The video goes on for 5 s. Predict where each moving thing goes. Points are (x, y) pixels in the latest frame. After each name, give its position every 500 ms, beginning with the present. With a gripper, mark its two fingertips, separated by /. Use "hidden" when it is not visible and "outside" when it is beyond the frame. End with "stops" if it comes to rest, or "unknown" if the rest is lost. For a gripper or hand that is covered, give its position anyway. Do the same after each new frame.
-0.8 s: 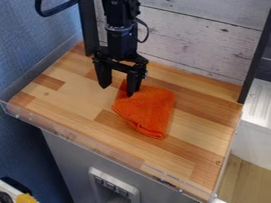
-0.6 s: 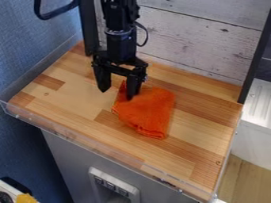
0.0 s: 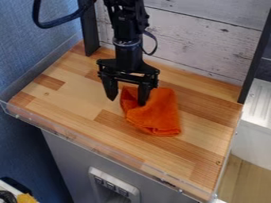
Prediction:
orange folded cloth: (151, 109) (158, 110) (161, 112) (162, 113) (161, 113) (139, 103) (111, 95) (99, 90) (91, 87) stops
black robot gripper: (112, 100)/(141, 106) (122, 106)/(151, 110) (139, 110)/(154, 112) (146, 115)/(154, 116) (145, 118)/(150, 118) (120, 109)/(125, 109) (89, 97)/(94, 97) (71, 88)/(77, 88) (69, 79)/(78, 81) (88, 72)/(106, 77) (108, 65)/(135, 73)

